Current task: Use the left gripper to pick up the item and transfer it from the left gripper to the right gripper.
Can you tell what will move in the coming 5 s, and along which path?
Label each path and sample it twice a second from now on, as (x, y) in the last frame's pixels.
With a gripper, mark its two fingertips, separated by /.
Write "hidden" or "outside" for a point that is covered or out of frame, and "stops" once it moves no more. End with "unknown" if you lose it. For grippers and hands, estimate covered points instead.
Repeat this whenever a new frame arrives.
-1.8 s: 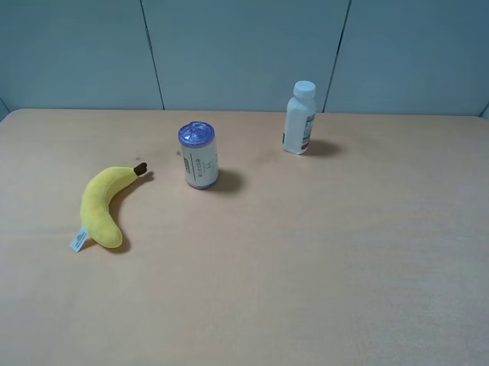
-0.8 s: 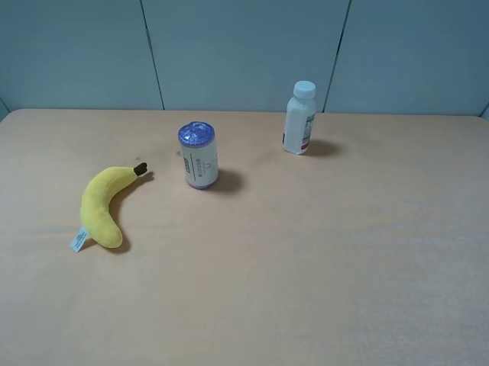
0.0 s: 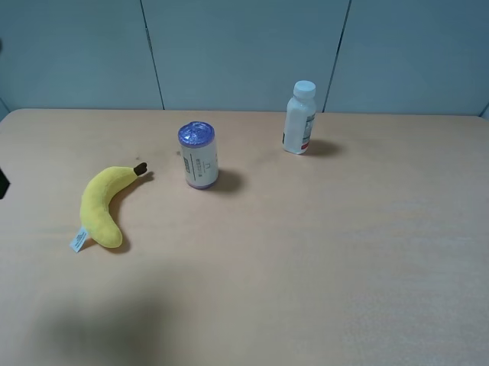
yellow plush banana: (102, 204) (102, 204) (102, 204) (104, 204) (105, 196) (94, 174) (91, 144) (112, 119) (150, 111) (207, 123) (242, 127)
left gripper: (0, 204)/(3, 197) (35, 219)/(89, 213) (65, 230)/(131, 223) (82, 238)/(134, 231) (90, 231)/(122, 227) (77, 213)/(100, 213) (64, 188)/(85, 192) (76, 162)/(93, 168) (107, 151)/(119, 160) (157, 158)/(167, 166) (188, 159)/(197, 168)

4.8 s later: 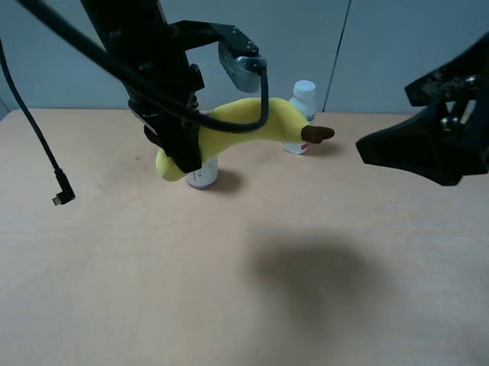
yellow plush banana: (237, 129) (247, 125) (254, 122) (256, 122) (259, 128) stops
left gripper: (183, 161)/(193, 170) (193, 157)/(203, 166) (200, 155)/(210, 163) (202, 156)/(212, 164) (198, 155)/(220, 169) (166, 128)/(194, 144) (88, 79)/(116, 90) (9, 44)/(41, 54) outside outside outside
right gripper: (360, 151)/(408, 96) (299, 154)/(341, 97) (263, 153)/(300, 99) (269, 143)/(295, 107) (277, 136)/(291, 117) stops

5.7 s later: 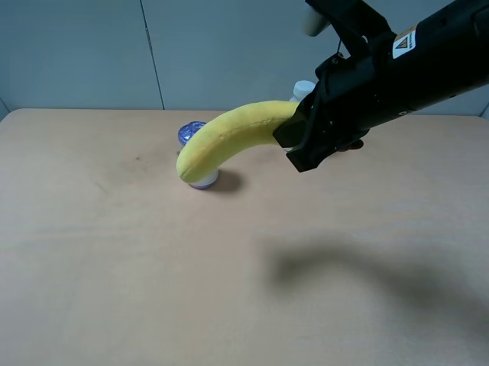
yellow plush banana: (258, 129) (303, 133) (347, 138) (362, 165) (357, 187) (351, 207) (348, 215) stops
right gripper: (276, 139)/(290, 120) (317, 142)/(329, 124) (358, 146)/(368, 129) (371, 174)/(379, 158) (360, 195)/(367, 179) (344, 212)/(352, 195) (333, 215)/(342, 190) (364, 181)/(377, 144) outside outside outside

